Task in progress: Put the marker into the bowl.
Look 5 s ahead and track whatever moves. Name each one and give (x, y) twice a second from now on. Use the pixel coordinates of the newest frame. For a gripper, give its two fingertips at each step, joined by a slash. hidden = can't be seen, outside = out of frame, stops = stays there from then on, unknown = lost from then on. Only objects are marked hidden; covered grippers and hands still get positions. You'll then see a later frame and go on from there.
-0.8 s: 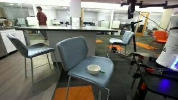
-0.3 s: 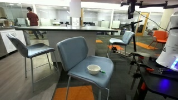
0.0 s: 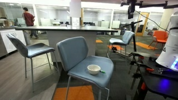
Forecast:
green and white marker: (100, 71) (100, 71) (100, 71) (100, 71) (100, 71) (100, 71) (100, 71) (100, 69) (101, 65) (100, 68) (100, 69)
gripper: (129, 19)/(131, 18) (128, 21)/(129, 21) (124, 38)/(124, 38) (118, 53)/(118, 55) (112, 63)/(111, 66) (106, 70)/(105, 73) (101, 72)/(101, 74) (101, 72)/(101, 72) (102, 67)/(102, 67) (106, 65)/(106, 66) (104, 63)/(105, 67)

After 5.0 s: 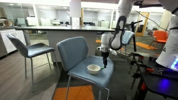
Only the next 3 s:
green and white marker: (100, 69) (100, 69) (99, 69) (99, 67) (99, 65) (98, 66) (97, 66)
gripper: (104, 63)/(105, 67) (103, 65)/(105, 69) (101, 67)/(102, 69) (102, 67)/(102, 67) (103, 62)/(103, 63) (103, 61)/(104, 62) (102, 64)/(102, 65)

